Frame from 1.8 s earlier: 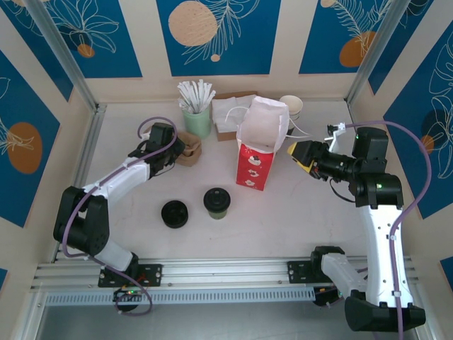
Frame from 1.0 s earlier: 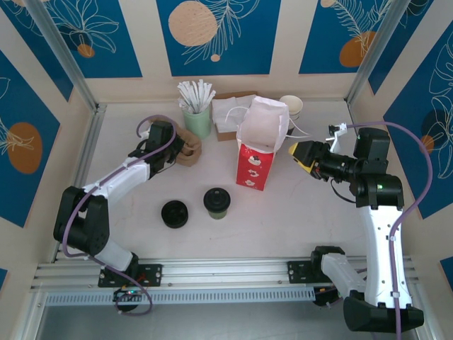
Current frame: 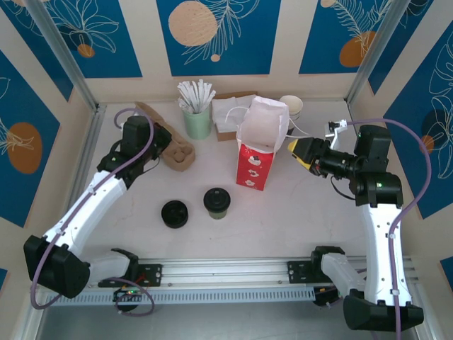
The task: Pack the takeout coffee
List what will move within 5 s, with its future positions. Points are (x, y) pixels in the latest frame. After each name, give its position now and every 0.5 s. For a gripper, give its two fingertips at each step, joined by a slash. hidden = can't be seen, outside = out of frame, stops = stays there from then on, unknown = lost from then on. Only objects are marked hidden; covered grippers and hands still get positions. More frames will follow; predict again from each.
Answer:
brown pulp cup carrier: (159, 128) (185, 116) (210, 104) (234, 96) (240, 98) (244, 98) (246, 107) (238, 136) (235, 145) stops
robot's left gripper: (166, 133)/(166, 133) (177, 118)/(177, 118) (202, 114)/(202, 114) (215, 119)/(215, 119) (220, 121)/(220, 121) (223, 120)/(225, 123) (218, 110)/(231, 128) (231, 122)/(239, 147) (229, 133)/(234, 157) (231, 139)/(235, 157) (233, 142)/(235, 156)
robot's right gripper: (289, 146)/(294, 153) (283, 137)/(286, 144) (265, 122)/(266, 125) (262, 123)/(262, 121) (258, 128)/(256, 125) (257, 127)/(257, 127) (263, 136)/(263, 136) (257, 159)/(257, 159) (251, 167)/(252, 167) stops

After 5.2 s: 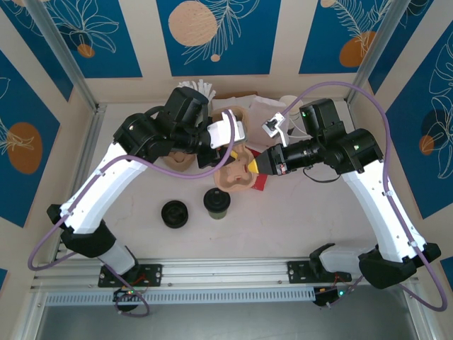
brown pulp cup carrier: (233, 148) (234, 147) (240, 147) (246, 148) (252, 149) (258, 152) (264, 155) (265, 157) (261, 158) (259, 161) (258, 164)
red paper bag: (260, 142) (260, 142) (260, 142) (260, 142) (261, 145) (264, 152) (266, 158) (265, 164) (264, 167) (264, 169) (267, 169)
robot's left gripper: (233, 143)/(235, 155) (233, 142)/(236, 153) (240, 141)/(243, 151) (247, 141)/(250, 151) (249, 141)/(252, 152) (254, 141)/(257, 151) (263, 149)/(266, 157) (265, 153)/(267, 160) (260, 154)/(262, 159) (257, 161)/(259, 167) (257, 162)/(260, 168)
robot's right gripper: (250, 168)/(250, 168) (259, 159)/(266, 159) (295, 128)/(307, 133) (288, 124)/(300, 129) (279, 129)/(289, 133) (284, 131)/(285, 131) (286, 143)/(287, 143) (283, 153)/(283, 153) (281, 154)/(282, 154) (279, 159)/(280, 159) (277, 161)/(277, 161)

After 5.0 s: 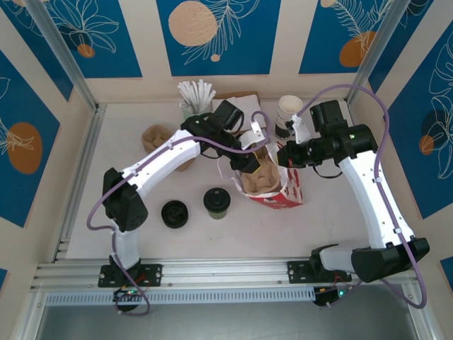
red paper bag: (267, 169) (259, 176) (259, 179) (261, 177) (262, 175) (263, 174) stops
robot's left gripper: (257, 162)/(260, 168) (255, 165)/(257, 171) (254, 169)/(257, 175) (260, 167)/(262, 173) (262, 163)/(264, 169) (263, 161)/(266, 167) (262, 161)/(266, 166) (261, 160)/(265, 165) (261, 161)/(265, 167) (264, 163)/(267, 169) (265, 167)/(268, 173)
robot's right gripper: (277, 161)/(277, 161) (273, 163)/(274, 163) (274, 165)/(275, 166) (282, 156)/(292, 159) (296, 167)/(303, 171) (282, 185)/(288, 190) (282, 185)/(283, 185) (283, 189)/(284, 189) (284, 188)/(284, 188) (283, 185)/(283, 185) (284, 184)/(284, 184)

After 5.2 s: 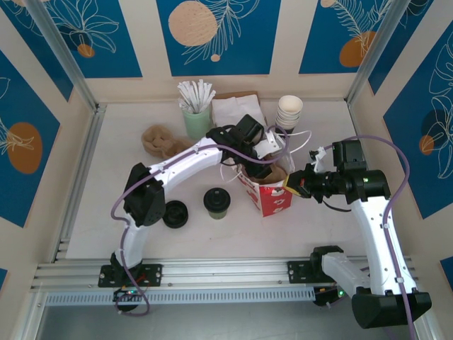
brown pulp cup carrier: (264, 165) (265, 168) (265, 171) (266, 174) (266, 173) (266, 166) (266, 167) (268, 172) stops
red paper bag: (265, 172) (266, 172) (266, 172) (267, 172) (268, 171) (269, 164) (271, 165) (275, 170) stops
robot's left gripper: (266, 168)/(269, 174) (267, 173)/(270, 179) (266, 176)/(269, 182) (265, 180)/(269, 187) (265, 177)/(271, 190) (270, 167)/(277, 183) (278, 153)/(287, 169) (273, 142)/(287, 155) (242, 137)/(261, 151) (183, 149)/(210, 161) (171, 149)/(198, 155)
robot's right gripper: (284, 184)/(285, 184) (285, 184)/(285, 184) (285, 184)/(286, 184) (285, 185)/(286, 185) (287, 185)/(287, 185) (290, 183)/(291, 184) (291, 180)/(291, 180) (287, 180)/(288, 183) (294, 174)/(301, 183) (305, 155)/(313, 161) (297, 127)/(306, 132)

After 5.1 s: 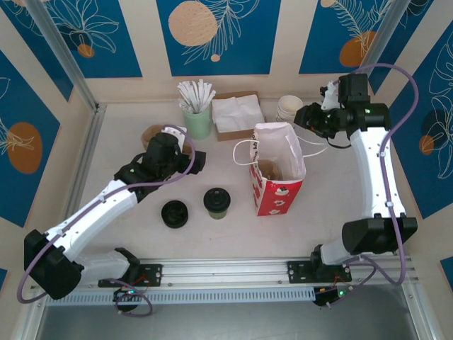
brown pulp cup carrier: (268, 172) (268, 172) (267, 172) (267, 172) (266, 172) (266, 178) (266, 185) stops
red paper bag: (277, 169) (277, 169) (275, 169) (272, 167) (268, 166) (269, 172) (272, 180) stops
robot's left gripper: (173, 148)/(199, 154) (175, 151)/(201, 153) (171, 167)/(197, 170) (166, 163)/(193, 165) (168, 161)/(195, 162) (186, 177)/(211, 184) (200, 185)/(224, 194) (202, 189)/(227, 200) (205, 191)/(227, 199) (207, 193)/(229, 200) (201, 192)/(225, 200)
robot's right gripper: (296, 121)/(305, 125) (293, 117)/(304, 121) (287, 142)/(287, 142) (284, 142)/(284, 142) (283, 136)/(284, 136) (287, 146)/(288, 147) (291, 157)/(292, 157) stops

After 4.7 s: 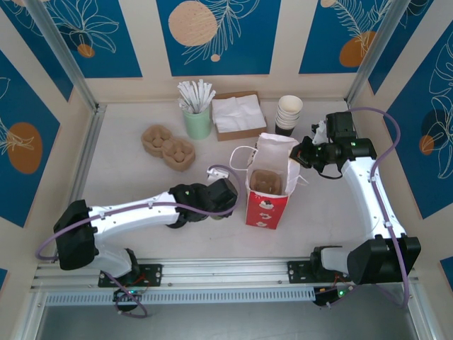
brown pulp cup carrier: (266, 185) (266, 185) (268, 185) (269, 184) (269, 184) (270, 185) (271, 187) (267, 190) (259, 189) stops
red paper bag: (272, 180) (272, 180) (274, 180) (275, 179) (276, 179) (276, 180) (276, 182) (270, 183) (261, 183) (257, 183) (257, 184)
green cup with black lid: (217, 203) (217, 203) (217, 203) (217, 203) (217, 203) (217, 203) hidden (218, 169) (236, 164) (248, 163) (254, 168)
robot's left gripper: (205, 193)/(228, 200) (202, 192)/(227, 201) (204, 195)/(227, 203) (205, 197)/(226, 204) (206, 199)/(227, 204) (208, 199)/(226, 204) (205, 195)/(223, 201) (200, 163)/(221, 170) (216, 152)/(236, 164) (233, 152)/(253, 165) (238, 157)/(258, 168)
robot's right gripper: (291, 156)/(292, 157) (292, 156)/(292, 156) (293, 156)/(294, 156) (295, 157)/(296, 157) (296, 156)/(297, 157) (296, 157)/(297, 157) (296, 159)/(297, 159) (294, 162)/(294, 162) (285, 160)/(285, 160) (280, 163)/(280, 163) (281, 162)/(281, 163)

